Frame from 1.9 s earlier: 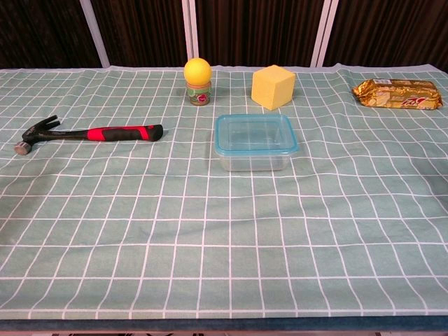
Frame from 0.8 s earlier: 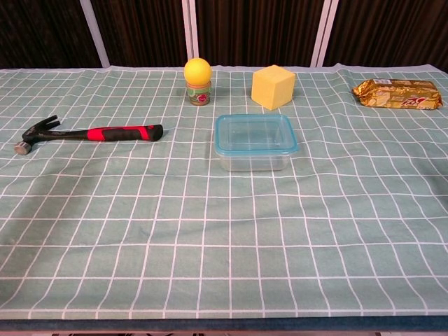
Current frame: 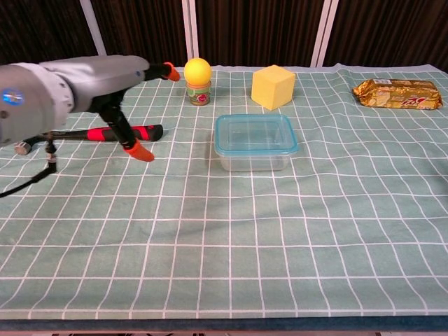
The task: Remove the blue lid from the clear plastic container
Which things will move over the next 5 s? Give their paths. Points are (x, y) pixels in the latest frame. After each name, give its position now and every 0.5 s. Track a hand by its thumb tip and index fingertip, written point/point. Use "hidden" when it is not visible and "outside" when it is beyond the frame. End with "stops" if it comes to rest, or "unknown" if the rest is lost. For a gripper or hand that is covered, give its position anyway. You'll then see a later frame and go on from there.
blue plastic lid: (255, 134) (255, 134) (255, 134) (255, 134) (257, 134) (252, 139) (229, 146) (211, 154) (215, 157) (221, 160) (217, 171)
clear plastic container: (255, 144) (255, 144) (255, 144) (255, 144) (256, 144) (252, 149) (229, 156) (211, 164) (215, 167) (220, 170) (216, 181)
left robot hand: (153, 159)/(178, 78) (218, 154)/(230, 87) (244, 164)/(247, 100) (266, 172)/(261, 111) (268, 169)/(263, 115) (261, 175)/(266, 118) (232, 183)/(254, 125) (210, 192)/(245, 135) (212, 194)/(250, 138) (216, 197)/(255, 141) (213, 208)/(252, 152)
right robot hand: outside outside outside outside outside outside outside (422, 174)/(409, 78) (310, 188)/(287, 93) (271, 202)/(258, 111) (263, 200)/(257, 110)

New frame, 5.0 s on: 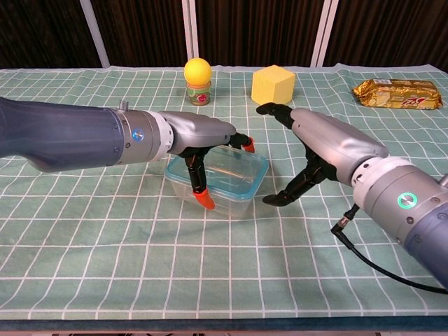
right robot hand: (263, 200)/(257, 110) (255, 212)/(248, 122) (244, 209)/(242, 120) (236, 203)/(239, 116) (238, 201)/(244, 115) (241, 201)/(248, 115) (248, 205)/(253, 120) (247, 204)/(252, 119) (242, 202)/(251, 116) (239, 192)/(253, 108) (237, 184)/(255, 97)

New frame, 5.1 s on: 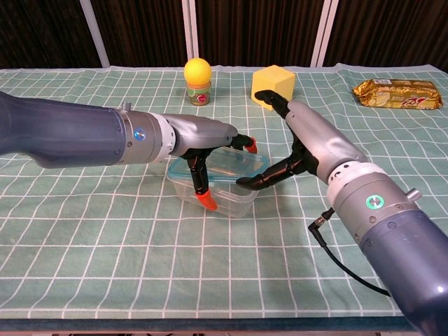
blue plastic lid: (218, 165) (220, 166) (218, 165) (217, 167) (215, 167) (211, 165) (211, 160) (213, 156) (211, 154) (212, 143) (221, 137)
clear plastic container: (217, 181) (219, 178) (217, 179) (216, 180) (214, 179) (210, 178) (208, 177) (209, 177) (212, 176) (219, 174) (215, 177)
left robot hand: (215, 209)/(255, 153) (216, 207)/(255, 147) (212, 209)/(255, 150) (214, 209)/(258, 150) (212, 210)/(257, 151) (210, 210)/(255, 151) (212, 211)/(257, 152) (214, 211)/(259, 150) (211, 209)/(257, 147) (206, 200)/(254, 137) (203, 184)/(252, 121)
right robot hand: (237, 182)/(255, 95) (246, 186)/(263, 99) (244, 181)/(262, 91) (243, 190)/(252, 96) (238, 190)/(246, 96) (231, 187)/(240, 94) (231, 180)/(239, 88) (235, 179)/(245, 124) (240, 181)/(251, 153) (256, 154)/(259, 148) (260, 150)/(263, 144)

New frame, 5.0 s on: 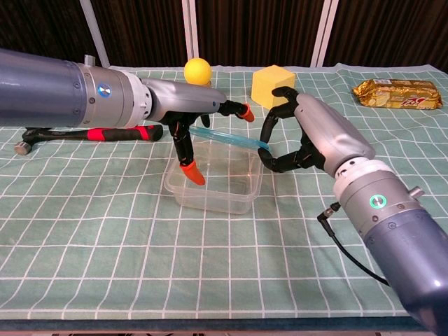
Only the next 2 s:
blue plastic lid: (221, 137) (243, 113) (297, 103) (333, 155) (333, 155)
left robot hand: (203, 184)/(252, 121) (197, 155)/(245, 90) (170, 138)/(216, 68) (115, 136)/(161, 57) (22, 164)/(77, 71)
right robot hand: (260, 150)/(263, 144) (270, 118)/(273, 111) (324, 99)/(325, 79) (373, 126)/(371, 55) outside

